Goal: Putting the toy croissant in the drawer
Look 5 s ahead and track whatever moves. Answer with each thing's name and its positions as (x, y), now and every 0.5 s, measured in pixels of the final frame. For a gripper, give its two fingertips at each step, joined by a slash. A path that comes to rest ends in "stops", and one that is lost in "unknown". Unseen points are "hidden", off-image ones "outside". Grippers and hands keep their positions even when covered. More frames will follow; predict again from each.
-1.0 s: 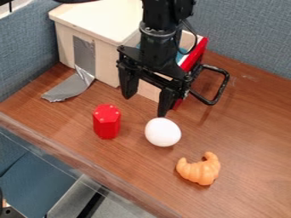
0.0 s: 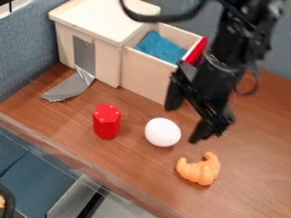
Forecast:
orange toy croissant: (199, 170) (199, 170) (198, 170) (195, 169) (193, 167) (188, 166) (191, 162) (198, 137) (202, 101) (203, 65) (196, 38)
black robot gripper: (168, 109)/(192, 142) (186, 131)/(206, 162) (186, 143)/(208, 175) (182, 150)/(203, 183) (175, 157)/(193, 189) (171, 161)/(186, 188) (177, 159)/(190, 181) (185, 134)/(200, 155) (190, 100)/(207, 117) (193, 67)/(212, 80) (185, 43)/(204, 51)

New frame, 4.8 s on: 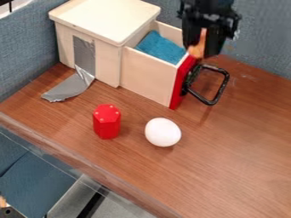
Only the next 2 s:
orange toy croissant: (199, 44) (191, 33) (183, 41) (176, 50) (171, 55)
black robot gripper: (189, 49)/(207, 58) (180, 37)/(200, 44) (172, 37)/(192, 45) (164, 38)/(184, 47) (159, 38)/(179, 48)

